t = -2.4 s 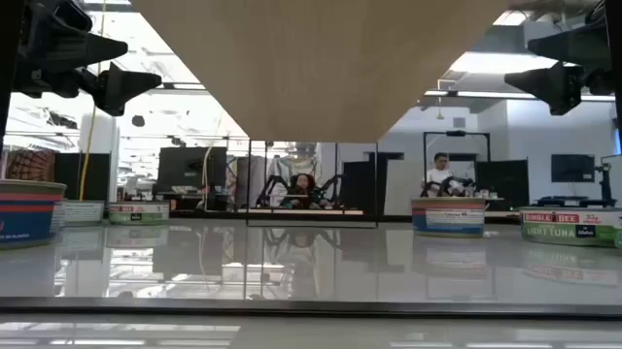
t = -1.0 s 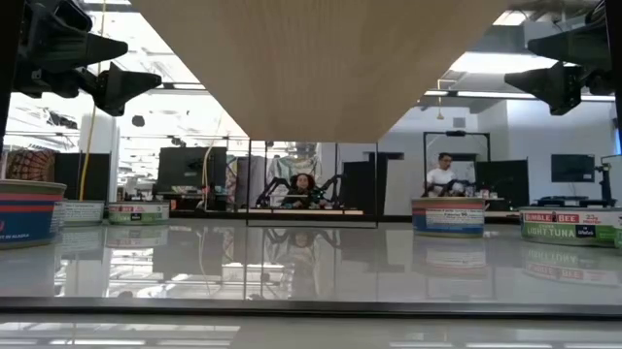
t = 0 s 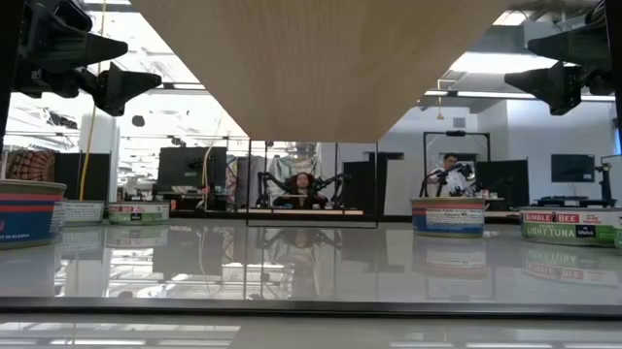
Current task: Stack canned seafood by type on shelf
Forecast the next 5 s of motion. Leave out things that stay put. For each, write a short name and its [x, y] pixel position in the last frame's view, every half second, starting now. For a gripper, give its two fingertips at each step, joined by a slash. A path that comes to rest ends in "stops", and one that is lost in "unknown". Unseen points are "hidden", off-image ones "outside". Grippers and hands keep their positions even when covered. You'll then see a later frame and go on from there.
blue salmon can: [448, 217] [448, 217] [448, 217] [448, 217] [448, 217] [448, 217] [448, 217] [448, 217] [451, 212] [454, 206] [459, 202]
left gripper: [128, 47]/[162, 80] [129, 37]/[162, 73] [129, 39]/[162, 79] [132, 35]/[163, 77] [133, 27]/[164, 64] [133, 24]/[165, 62] [149, 30]/[178, 64] [165, 37]/[191, 66] [165, 33]/[191, 66] stops
right gripper: [527, 46]/[503, 79] [526, 44]/[503, 75] [526, 36]/[503, 75] [523, 35]/[503, 80] [518, 40]/[501, 82] [509, 40]/[498, 77] [500, 93]/[489, 107] [490, 146]/[480, 138] [482, 166]/[472, 161] [475, 186]/[465, 185] [471, 202]/[462, 204]

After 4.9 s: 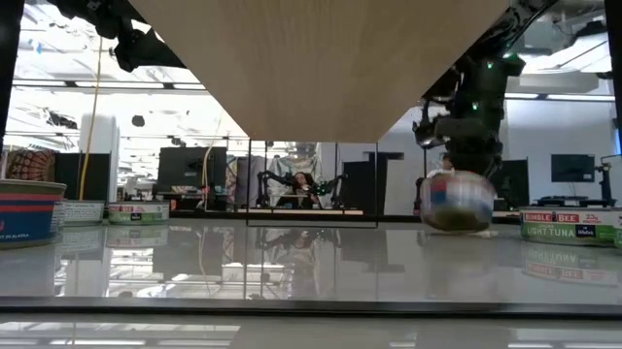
blue salmon can: [457, 202] [466, 202] [464, 202] [460, 202] [450, 202] [456, 191] [455, 101] hidden hidden hidden hidden
left gripper: [165, 27]/[192, 67] [163, 34]/[188, 71] [165, 37]/[190, 72] [165, 36]/[191, 71] [168, 42]/[187, 74] [170, 45]/[185, 75] [177, 25]/[197, 56] [189, 19]/[211, 51] [191, 12]/[214, 43] [194, 7]/[217, 37] [197, 6]/[220, 35]
right gripper: [468, 202]/[459, 204] [482, 202]/[474, 204] [501, 153]/[497, 147] [458, 166]/[461, 165] [459, 191]/[456, 187] [475, 196]/[466, 192] [463, 110]/[454, 101] [420, 74]/[416, 56] [416, 77]/[411, 56] [411, 77]/[407, 54] [404, 66]/[400, 38]

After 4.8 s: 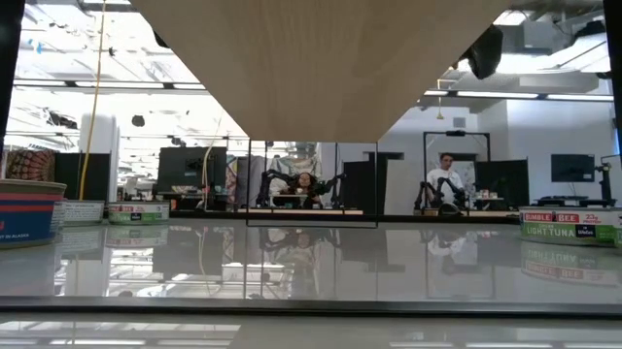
green tuna can: [573, 226] [573, 226] [573, 226] [573, 226] [573, 226] [573, 226] [573, 226] [568, 225] [550, 216] [531, 201] [528, 201]
left gripper: [196, 6]/[220, 35] [197, 6]/[222, 35] [192, 14]/[215, 45] [192, 10]/[216, 40] [191, 12]/[215, 43] [191, 10]/[215, 40] [187, 7]/[211, 36] [180, 3]/[203, 30] stops
right gripper: [408, 74]/[404, 50] [398, 53]/[394, 19] [432, 53]/[426, 15] [413, 48]/[406, 29] [449, 68]/[442, 53] [512, 150]/[503, 150] [539, 192]/[521, 207] [546, 215]/[527, 213] [534, 210]/[520, 209] [518, 195]/[509, 194] [511, 168]/[506, 162]

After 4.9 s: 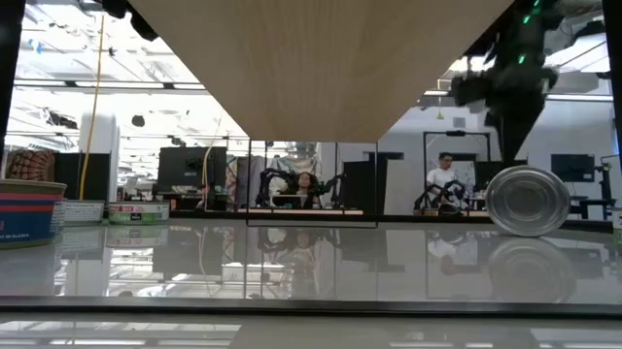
green tuna can: [528, 201] [528, 201] [531, 199] [533, 195] [490, 130] hidden hidden hidden hidden hidden hidden
right gripper: [508, 171]/[503, 165] [523, 157]/[518, 153] [531, 182]/[523, 177] [536, 203]/[527, 196] [488, 111]/[481, 103] [471, 45]/[465, 33] [457, 22]/[452, 7] [428, 15]/[423, 2] outside outside [603, 180]/[589, 176]

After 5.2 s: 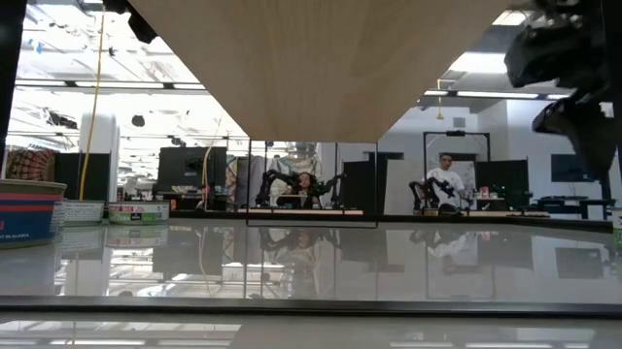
green tuna can: [620, 231] [618, 215] [598, 194] [525, 197] [504, 197] [527, 194] [550, 155] [520, 37] hidden hidden hidden
right gripper: [603, 180]/[589, 176] [607, 201]/[589, 197] [598, 189]/[578, 189] [547, 158]/[529, 163] [536, 124]/[508, 143] [531, 181]/[521, 173] [562, 140]/[547, 136] [535, 14]/[521, 19] outside outside outside

